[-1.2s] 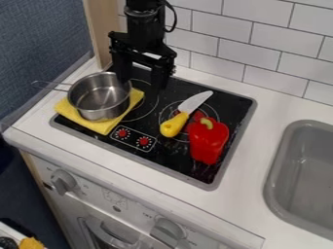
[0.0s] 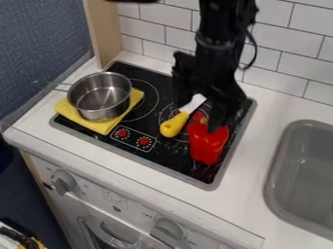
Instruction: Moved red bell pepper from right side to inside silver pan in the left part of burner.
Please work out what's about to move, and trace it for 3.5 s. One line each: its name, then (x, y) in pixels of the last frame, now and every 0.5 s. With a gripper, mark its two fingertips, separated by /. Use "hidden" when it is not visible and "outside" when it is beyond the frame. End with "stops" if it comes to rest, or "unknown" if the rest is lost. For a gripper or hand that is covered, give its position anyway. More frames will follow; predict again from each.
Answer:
red bell pepper: (208, 141) (208, 141) (209, 140) (172, 106) (131, 80) (92, 74) (92, 88) (93, 89)
black robot gripper: (180, 107)/(213, 131) (189, 120)/(217, 141) (199, 125)/(212, 133) (163, 90)/(172, 93) (121, 64)/(129, 65) (82, 60)/(90, 60) (84, 76)/(92, 77) (76, 67)/(95, 69)

